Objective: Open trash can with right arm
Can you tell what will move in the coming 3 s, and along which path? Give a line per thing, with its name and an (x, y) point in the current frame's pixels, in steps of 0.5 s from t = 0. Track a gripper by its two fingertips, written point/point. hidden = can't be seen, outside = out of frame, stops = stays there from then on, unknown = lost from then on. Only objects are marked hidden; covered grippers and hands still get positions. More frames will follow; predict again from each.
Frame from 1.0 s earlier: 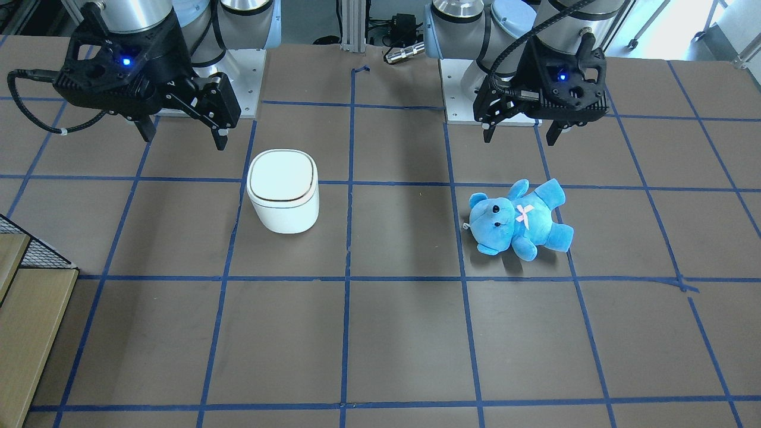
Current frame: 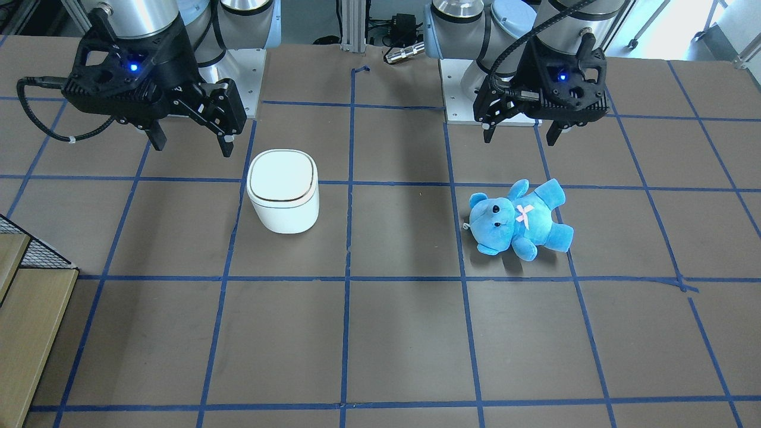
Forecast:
white trash can lid: (282, 174) (282, 174) (282, 174) (282, 174) (286, 169) (290, 164) (295, 160)
robot's right gripper: (227, 152)/(163, 144) (241, 155)/(228, 154) (262, 167)/(262, 167) (257, 175)/(257, 175) (258, 180)/(258, 180) (260, 158)/(253, 157) (272, 133)/(216, 125)

